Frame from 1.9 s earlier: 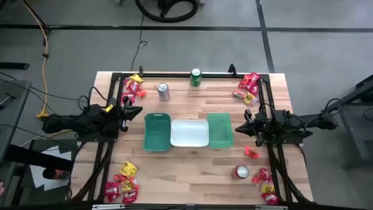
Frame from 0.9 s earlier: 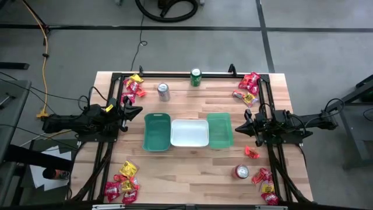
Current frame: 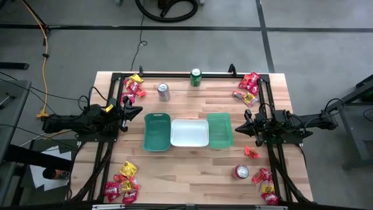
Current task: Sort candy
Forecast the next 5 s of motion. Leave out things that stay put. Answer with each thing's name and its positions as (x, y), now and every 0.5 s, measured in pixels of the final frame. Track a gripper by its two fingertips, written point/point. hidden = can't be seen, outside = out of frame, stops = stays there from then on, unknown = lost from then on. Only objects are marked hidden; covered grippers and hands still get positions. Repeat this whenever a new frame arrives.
orange wrapped candy: (252, 153) (252, 153) (252, 153) (252, 153) (252, 153) (252, 153) (253, 153) (246, 151) (202, 137) (190, 140) (187, 141)
robot's right gripper: (235, 130)/(235, 130) (235, 130)/(235, 130) (241, 109)/(241, 109) (244, 128)/(244, 126) (249, 146)/(253, 142) (246, 151)/(250, 147) (248, 153)/(251, 149) (245, 150)/(245, 150) (196, 134)/(196, 134) (190, 137)/(190, 129) (212, 136)/(212, 126)

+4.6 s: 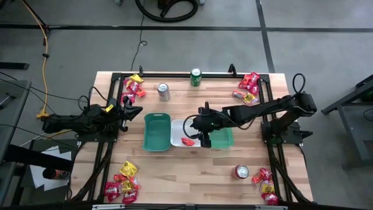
orange wrapped candy: (140, 92) (140, 92) (140, 92) (140, 92) (140, 92) hidden hidden (154, 95) (186, 127) (186, 130) (186, 132)
robot's left gripper: (143, 109)/(143, 109) (142, 108)/(142, 108) (135, 84)/(135, 85) (140, 86)/(145, 87) (138, 91)/(144, 92) (138, 94)/(143, 97) (138, 94)/(139, 94) (152, 97)/(152, 97) (182, 128)/(182, 128) (187, 128)/(187, 131) (177, 108)/(179, 115)
robot's right gripper: (192, 137)/(191, 128) (216, 135)/(218, 126) (213, 117)/(219, 110) (218, 95)/(224, 88) (220, 92)/(224, 85) (220, 92)/(224, 85) (219, 91)/(224, 85) (209, 96)/(213, 90) (211, 100)/(213, 95) (220, 103)/(221, 97) (229, 97)/(235, 92)

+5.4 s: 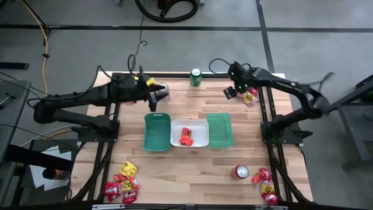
orange and silver wrapped candy: (238, 95) (238, 95) (238, 96) hidden hidden (200, 132) stops
robot's left gripper: (165, 87)/(168, 93) (159, 70)/(162, 76) (159, 61)/(161, 67) (170, 92)/(170, 98) (168, 112)/(168, 119) (136, 165)/(135, 172) (124, 172)/(122, 181) (124, 174)/(124, 182) (120, 179)/(120, 181) (127, 176)/(127, 176) (174, 133)/(174, 133)
robot's right gripper: (231, 94)/(238, 90) (233, 96)/(241, 93) (231, 95)/(232, 94) (201, 125)/(201, 124) (195, 133)/(197, 124) (203, 141)/(204, 131) (202, 138)/(206, 128) (204, 138)/(208, 128) (207, 138)/(210, 127) (208, 138)/(211, 127) (207, 132)/(211, 121)

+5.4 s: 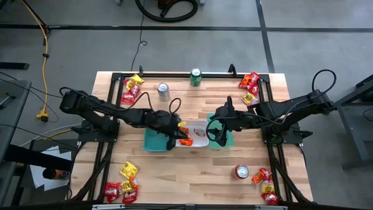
orange wrapped candy: (258, 178) (258, 178) (258, 178) (258, 178) (258, 178) (258, 178) (258, 178) (257, 178) (245, 159) (210, 138) (193, 132)
robot's left gripper: (187, 137)/(187, 137) (186, 125)/(186, 132) (168, 120)/(168, 127) (166, 120)/(166, 127) (166, 119)/(166, 126) (166, 118)/(166, 125) (166, 118)/(166, 125) (166, 118)/(166, 125) (163, 101)/(164, 109) (163, 102)/(163, 110) (160, 100)/(160, 108)
robot's right gripper: (207, 130)/(210, 119) (215, 140)/(217, 130) (251, 162)/(254, 151) (261, 175)/(264, 165) (262, 177)/(267, 168) (261, 178)/(268, 169) (261, 177)/(267, 172) (263, 176)/(264, 176) (259, 156)/(259, 156) (209, 136)/(209, 136) (193, 134)/(195, 132)

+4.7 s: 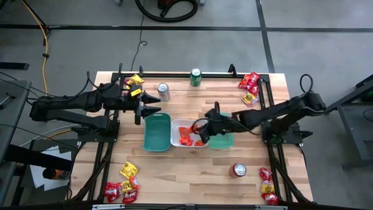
orange wrapped candy: (245, 80) (245, 80) (245, 80) hidden hidden hidden hidden (206, 105) (198, 128) (199, 133) (198, 134)
robot's left gripper: (160, 101)/(161, 108) (160, 100)/(160, 108) (161, 98)/(163, 105) (171, 89)/(175, 95) (174, 78)/(179, 81) (172, 73)/(177, 76) (161, 59)/(165, 63) (162, 61)/(166, 66) (165, 65)/(167, 70) (168, 73)/(169, 78) (175, 110)/(176, 116)
robot's right gripper: (197, 130)/(197, 130) (191, 136)/(195, 131) (207, 106)/(216, 103) (235, 79)/(244, 80) (242, 80)/(250, 82) (243, 80)/(248, 81) (241, 74)/(242, 74) (208, 106)/(208, 106) (200, 128)/(201, 126) (197, 127)/(200, 121) (219, 119)/(220, 110)

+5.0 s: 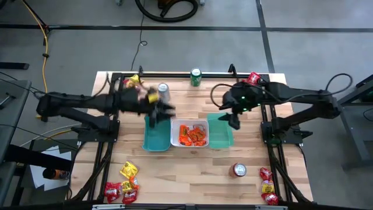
orange wrapped candy: (135, 183) (135, 183) hidden hidden (135, 184) (172, 136) (188, 133) (190, 136) stops
robot's left gripper: (175, 110)/(176, 116) (140, 173)/(140, 180) (134, 182)/(130, 190) (137, 182)/(133, 188) (141, 183)/(141, 183) (176, 125)/(176, 125) (190, 134)/(190, 135) (189, 124)/(191, 131) (183, 125)/(183, 133) (166, 102)/(167, 112) (160, 115)/(159, 123)
robot's right gripper: (219, 119)/(220, 110) (220, 118)/(222, 109) (215, 122)/(219, 115) (213, 128)/(217, 120) (215, 128)/(218, 119) (224, 119)/(227, 112) stops

